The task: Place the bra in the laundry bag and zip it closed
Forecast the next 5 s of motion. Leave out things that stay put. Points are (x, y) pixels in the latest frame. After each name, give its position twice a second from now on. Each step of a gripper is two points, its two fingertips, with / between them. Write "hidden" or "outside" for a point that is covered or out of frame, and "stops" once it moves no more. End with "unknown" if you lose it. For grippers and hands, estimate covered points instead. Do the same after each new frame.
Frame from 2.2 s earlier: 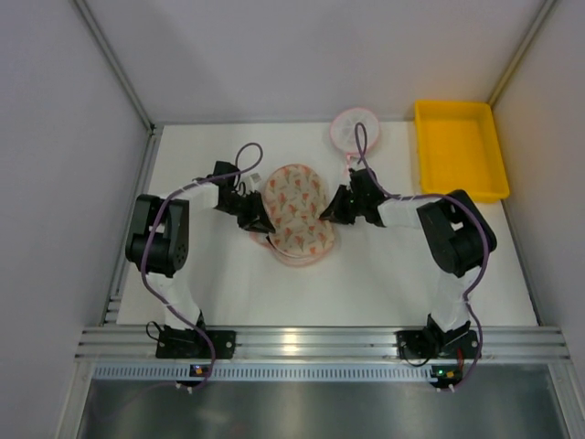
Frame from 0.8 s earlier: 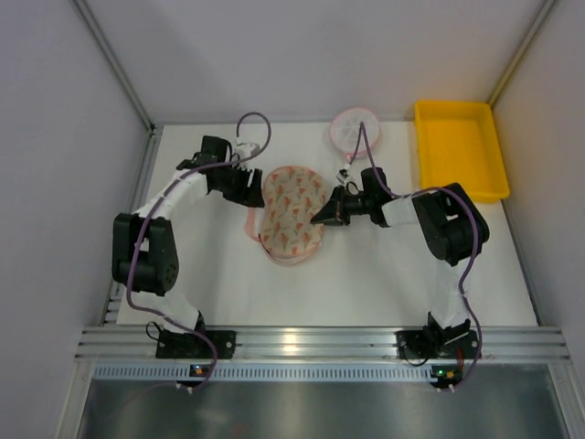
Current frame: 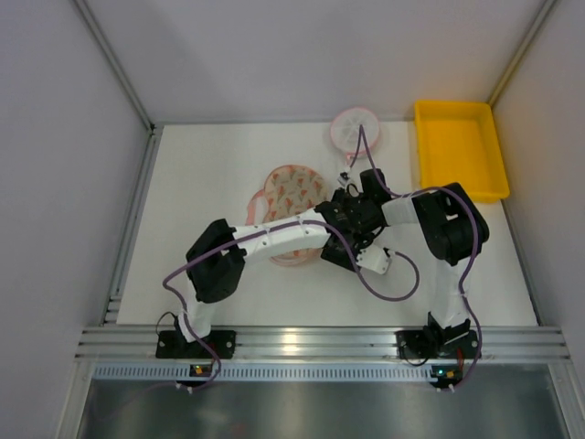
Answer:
carrot-patterned laundry bag with pink trim: (292, 215) (294, 216) (294, 216) (294, 216) (293, 214) (290, 219) (290, 221) (289, 220) (280, 224) (277, 235) (280, 237)
robot's left gripper: (340, 239)/(333, 256) (329, 240)/(321, 256) (330, 240)/(322, 255) (326, 244)/(320, 256) (320, 254)/(320, 254) (316, 272)/(316, 272) (323, 268)/(323, 268) (326, 262)/(326, 262) (320, 269)/(320, 269) (320, 276)/(320, 276) (336, 262)/(336, 262)
robot's right gripper: (313, 224)/(313, 224) (313, 229)/(313, 229) (312, 228)/(312, 228) (312, 228)/(312, 228) (312, 222)/(312, 222) (313, 225)/(313, 225) (320, 217)/(331, 222) (326, 245)/(326, 245) (326, 235)/(326, 235) (322, 218)/(330, 221) (336, 240)/(344, 244)

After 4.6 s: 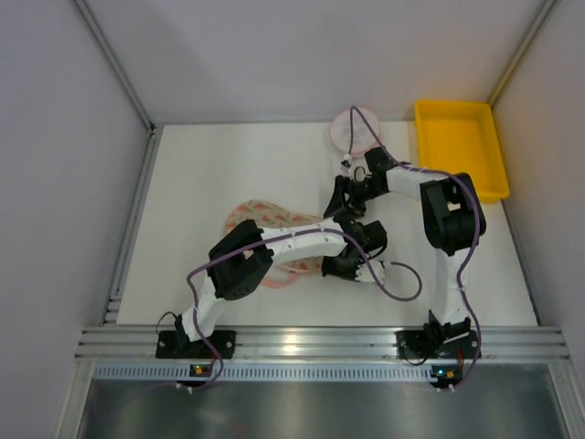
carrot-patterned laundry bag with pink trim: (277, 237) (281, 237) (281, 243) (290, 254) (297, 261) (299, 258) (299, 246) (300, 237) (299, 233) (296, 228) (284, 233)
robot's left gripper: (325, 274)/(325, 274) (337, 262)/(337, 262) (337, 261)/(337, 261) (330, 269)/(330, 269) (343, 260)/(343, 260) (345, 259)/(345, 259) (329, 274)/(329, 274) (328, 278)/(328, 278) (337, 264)/(337, 264) (335, 267)/(335, 267) (321, 275)/(321, 275)
robot's right gripper: (325, 217)/(335, 221) (333, 241)/(340, 246) (331, 238)/(331, 238) (328, 218)/(332, 220) (340, 230)/(348, 237) (335, 234)/(335, 235) (329, 211)/(329, 211) (326, 202)/(333, 205) (330, 236)/(337, 242) (323, 231)/(323, 231) (307, 219)/(308, 219)

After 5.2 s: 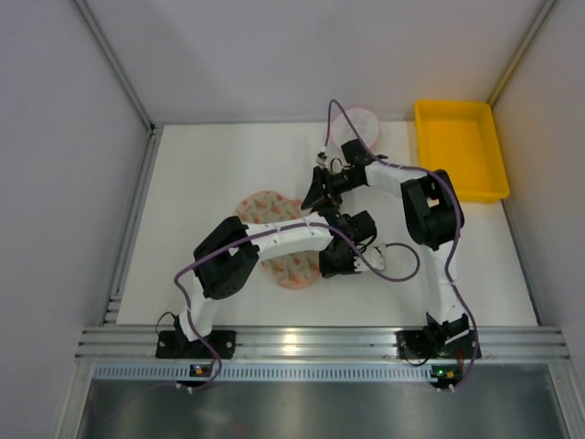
carrot-patterned laundry bag with pink trim: (281, 239) (285, 237) (281, 236) (276, 238) (276, 243) (283, 241) (279, 240) (275, 238) (283, 228) (284, 226) (278, 169)
robot's left gripper: (327, 277)/(327, 277) (340, 262)/(340, 262) (340, 259)/(340, 259) (329, 271)/(329, 271) (335, 268)/(335, 268) (341, 253)/(341, 253) (337, 256)/(337, 256) (325, 262)/(325, 264) (299, 222)/(312, 249) (275, 224)/(299, 239) (264, 175)/(285, 188)
robot's right gripper: (302, 209)/(310, 214) (330, 221)/(339, 227) (327, 238)/(327, 238) (321, 221)/(321, 221) (319, 210)/(331, 217) (332, 231)/(340, 240) (328, 231)/(328, 231) (331, 234)/(331, 234) (333, 225)/(333, 225) (327, 215)/(343, 222) (370, 199)/(388, 204)

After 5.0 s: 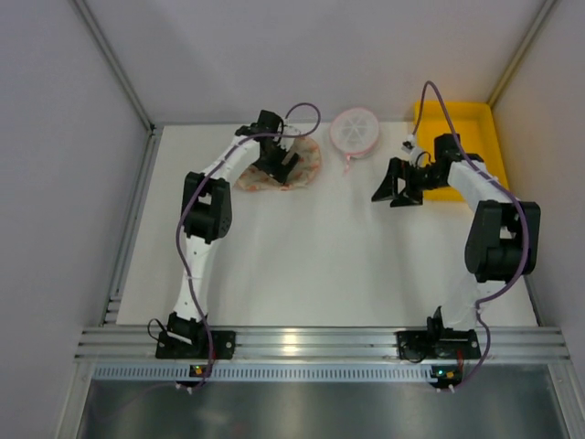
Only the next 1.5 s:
carrot-patterned laundry bag with pink trim: (277, 164) (272, 139) stops
robot's left gripper: (264, 170)/(284, 184) (261, 141)/(282, 156) (248, 116)/(275, 131) (243, 200)/(268, 213)
robot's right gripper: (372, 199)/(390, 205) (377, 203)/(396, 207) (378, 187)/(398, 188) (346, 214)/(364, 206)

